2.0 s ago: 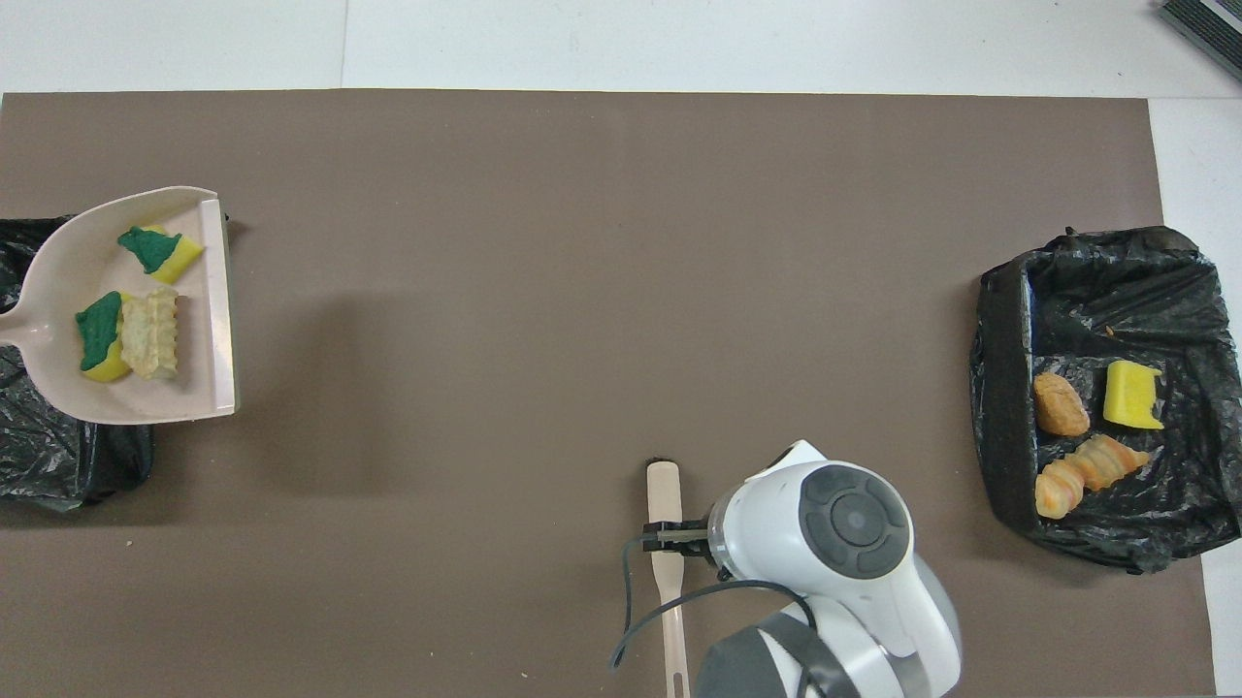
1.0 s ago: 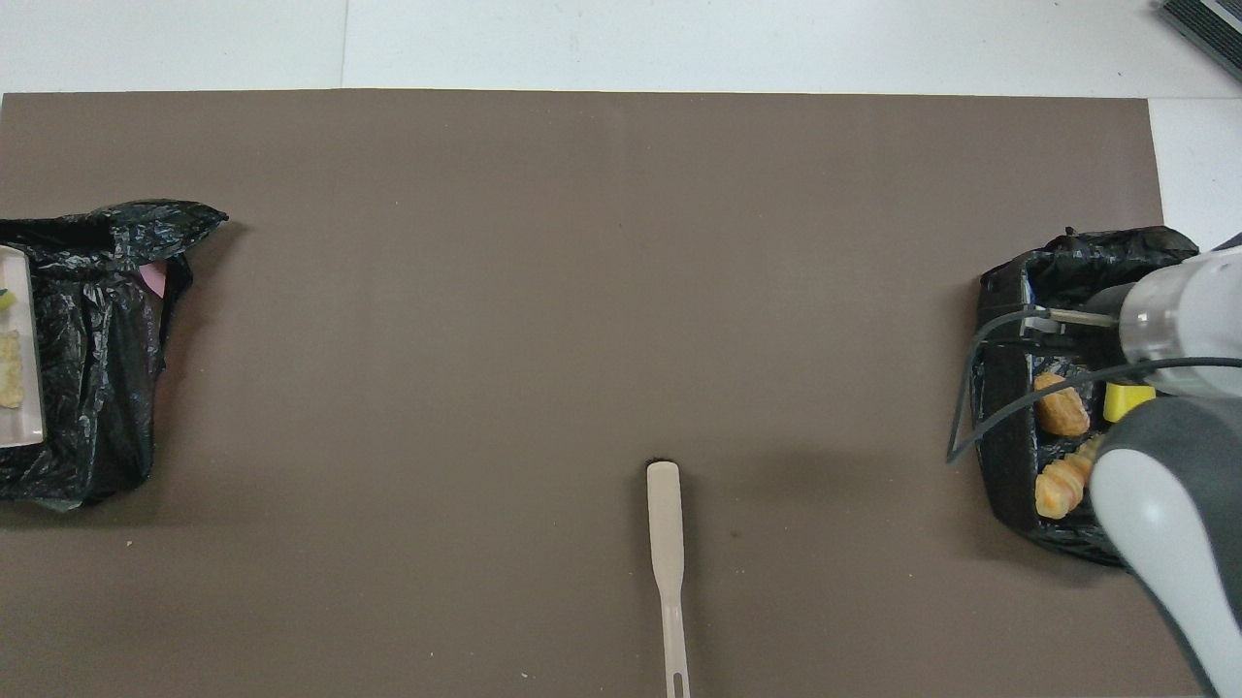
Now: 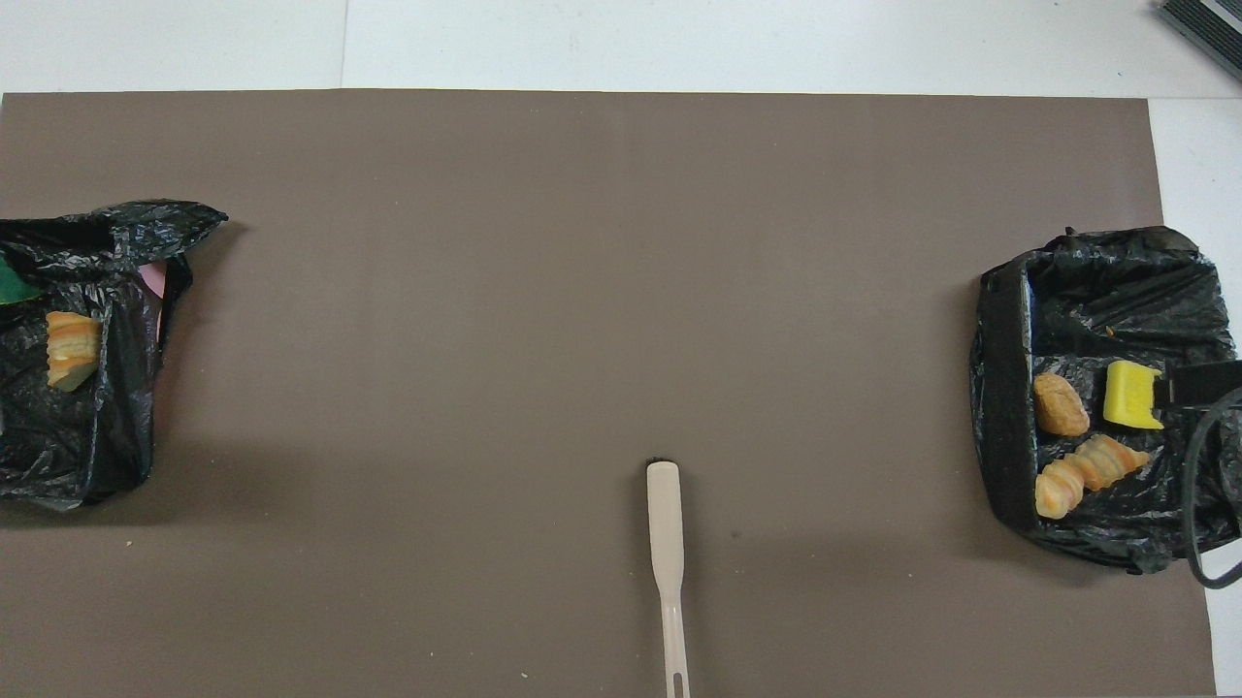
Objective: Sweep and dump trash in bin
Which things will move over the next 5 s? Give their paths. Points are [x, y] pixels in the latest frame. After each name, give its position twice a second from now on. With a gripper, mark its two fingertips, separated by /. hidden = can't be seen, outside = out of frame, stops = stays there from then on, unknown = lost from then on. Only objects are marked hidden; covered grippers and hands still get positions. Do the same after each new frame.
beige dustpan: hidden hidden hidden [17, 324] [53, 283] [100, 276] [226, 278] [348, 277] [457, 272] [540, 274] [581, 283]
yellow-green sponge piece: [12, 283] [61, 263] [70, 260] [70, 260] hidden hidden hidden hidden [70, 260] stops
robot's left gripper: outside outside outside outside outside [39, 383]/[7, 366] [197, 388]/[163, 381] [333, 396]/[300, 395] [483, 393]/[452, 395] [578, 385]/[551, 385] [617, 392]/[591, 391]
robot's right gripper: outside/[1155, 386] outside/[1152, 367] outside/[1152, 364] outside/[1150, 364] outside/[1149, 360] outside/[1151, 347] outside/[1152, 348] outside/[1153, 348] outside/[1159, 348] outside/[1147, 348] outside/[1132, 349]

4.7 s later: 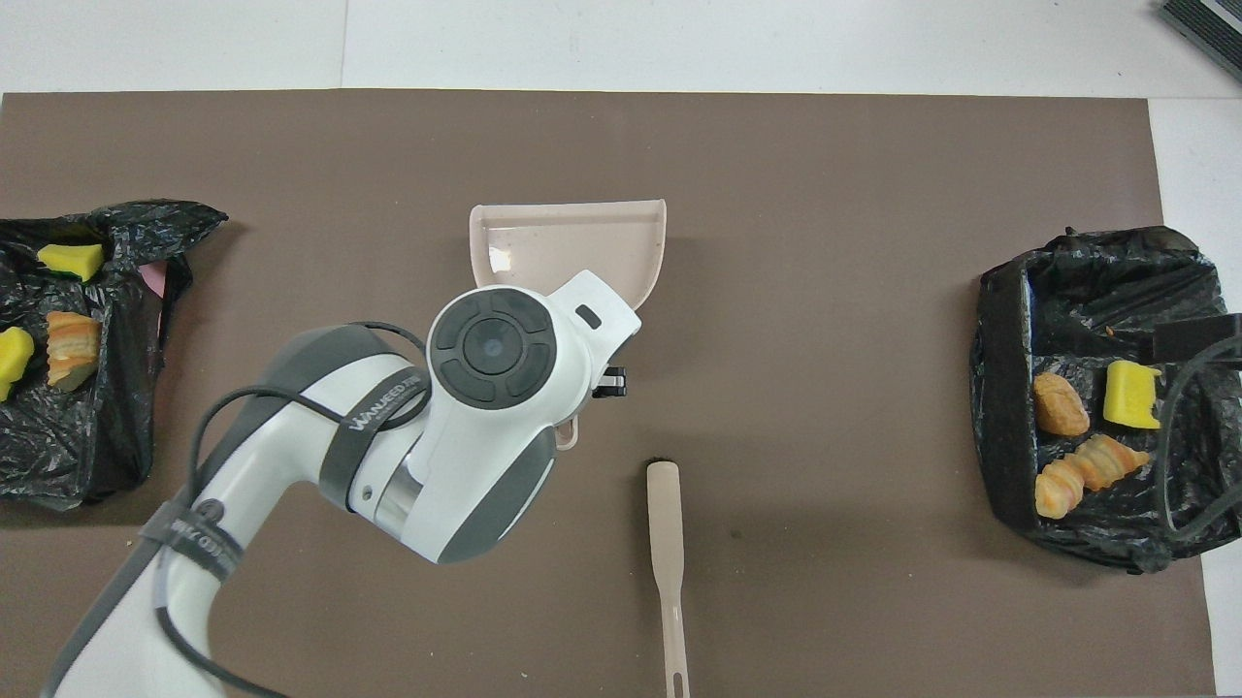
beige dustpan: [569, 277] [592, 287] [612, 297] stops
robot's left gripper: [608, 394]/[582, 393] [623, 394]/[597, 393] [624, 392]/[600, 392] [621, 374]/[557, 378] [544, 320]/[465, 327] [404, 288]/[315, 289] [269, 286]/[179, 280] [193, 280]/[102, 274] [143, 274]/[46, 272] [88, 288]/outside [70, 304]/outside

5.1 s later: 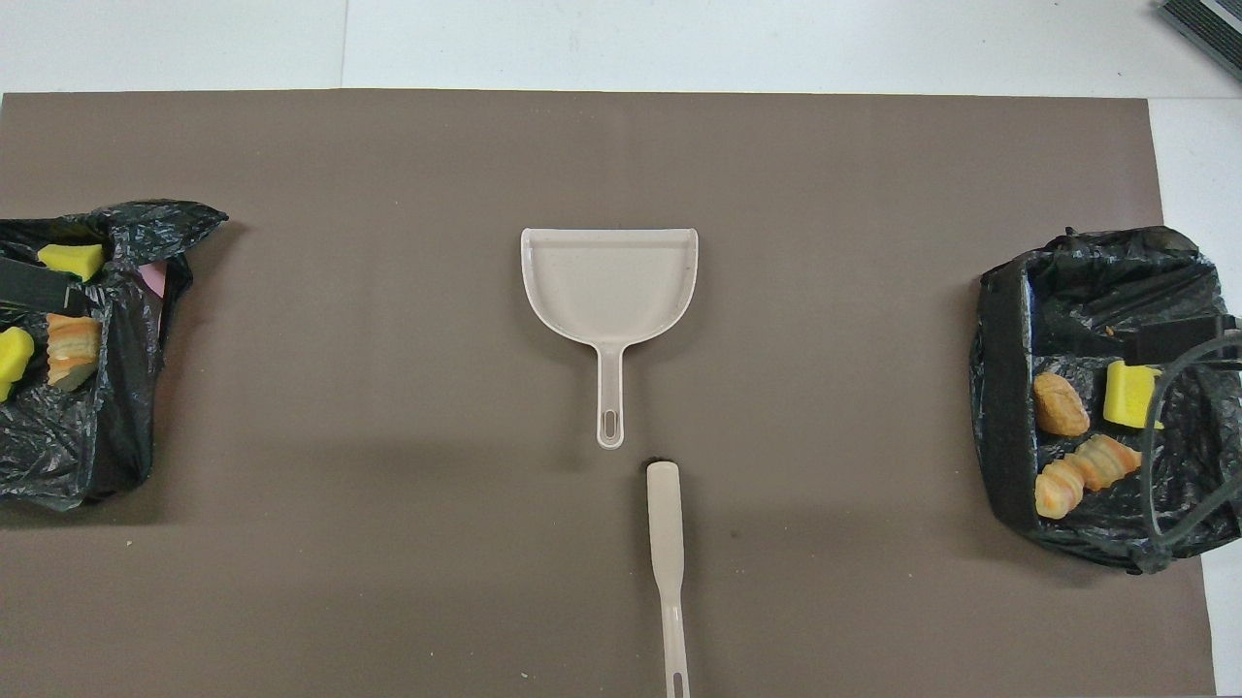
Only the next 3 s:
robot's left gripper: [70, 306]/outside [71, 309]/outside [79, 327]/outside [90, 324]/outside [120, 325]/[10, 320] stops

